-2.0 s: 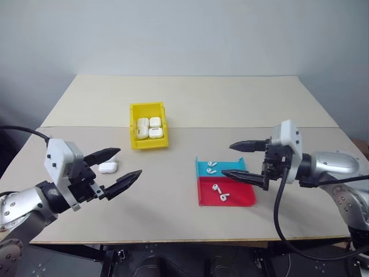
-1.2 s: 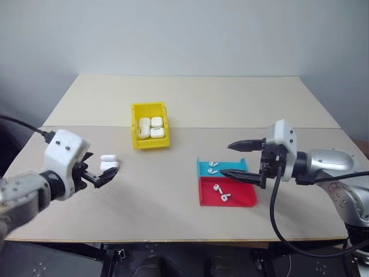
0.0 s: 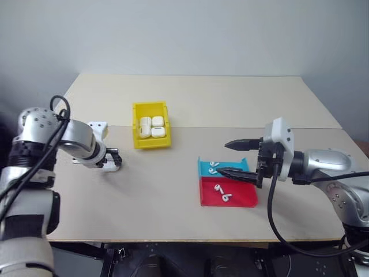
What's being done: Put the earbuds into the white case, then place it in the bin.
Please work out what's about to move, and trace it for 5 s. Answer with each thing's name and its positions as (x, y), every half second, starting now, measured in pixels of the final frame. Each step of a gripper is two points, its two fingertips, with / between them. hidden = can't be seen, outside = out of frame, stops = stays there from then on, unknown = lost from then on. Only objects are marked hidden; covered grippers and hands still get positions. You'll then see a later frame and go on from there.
white earbud charging case: (109, 164) (109, 164) (109, 164) (98, 153) (149, 111) (176, 148) (177, 155) (178, 162) (178, 164) (182, 155) (190, 147)
white earbud: (225, 197) (225, 197) (225, 197) (225, 197) (225, 197) (225, 197) (225, 197) (225, 197) (225, 197) (219, 134) (193, 130)
left gripper: (92, 163)/(119, 163) (96, 165)/(120, 165) (100, 166)/(121, 165) (89, 156)/(107, 156) (143, 113)/(163, 120) (175, 137)/(186, 167) (175, 145)/(187, 174) (176, 152)/(188, 181) (176, 154)/(188, 183) (180, 146)/(192, 175) (188, 141)/(199, 166)
right gripper: (224, 145)/(216, 170) (225, 147)/(216, 171) (225, 148)/(216, 172) (226, 150)/(217, 174) (227, 157)/(223, 185) (224, 178)/(225, 199) (223, 183)/(226, 200) (222, 187)/(226, 201) (224, 194)/(226, 200) (219, 131)/(215, 137) (192, 126)/(187, 133)

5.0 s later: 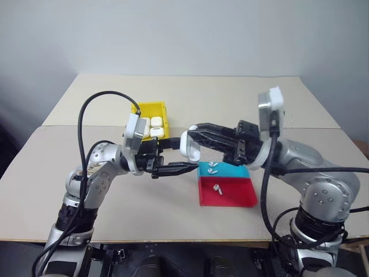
white earbud charging case: (190, 147) (189, 146) (187, 145) (178, 145) (171, 147) (168, 148) (167, 149) (168, 146) (171, 138) (183, 131) (184, 131)
white earbud: (193, 130) (192, 135) (191, 138) (181, 139) (174, 141) (171, 142) (171, 143) (171, 140) (175, 132) (186, 126) (188, 126)
white earbud: (212, 171) (212, 171) (212, 171) (211, 171) (208, 171) (208, 171) (208, 171) (209, 156) (214, 119) (199, 120) (189, 131)
left gripper: (188, 141)/(199, 166) (187, 141)/(198, 165) (185, 140)/(196, 164) (176, 140)/(187, 163) (169, 142)/(182, 164) (165, 143)/(180, 165) (165, 144)/(180, 166) (166, 141)/(180, 163) (169, 134)/(182, 155) (181, 129)/(193, 148) (183, 130)/(195, 149)
right gripper: (192, 126)/(187, 133) (195, 127)/(188, 137) (200, 122)/(191, 141) (216, 124)/(210, 145) (206, 154)/(210, 168) (204, 164)/(209, 174) (204, 167)/(208, 174) (207, 153)/(208, 158) (214, 113)/(210, 119) (199, 114)/(194, 120) (189, 125)/(185, 131)

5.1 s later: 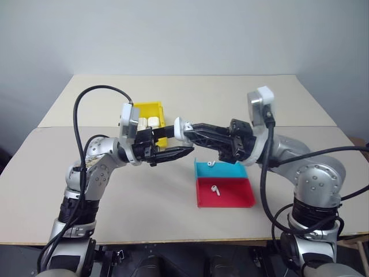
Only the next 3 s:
white earbud charging case: (184, 132) (182, 132) (183, 133) (193, 137) (196, 136) (178, 123) (146, 117)
white earbud: (187, 134) (187, 136) (188, 138) (197, 142) hidden hidden hidden
left gripper: (182, 130)/(194, 149) (181, 130)/(193, 149) (181, 131)/(193, 150) (190, 134)/(202, 152) (192, 132)/(205, 148) (171, 120)/(187, 131) (138, 118)/(155, 119)
right gripper: (188, 127)/(183, 133) (188, 128)/(183, 142) (186, 130)/(182, 150) (178, 134)/(177, 144) (181, 139)/(181, 142) (202, 121)/(202, 123) (202, 130)/(202, 133)

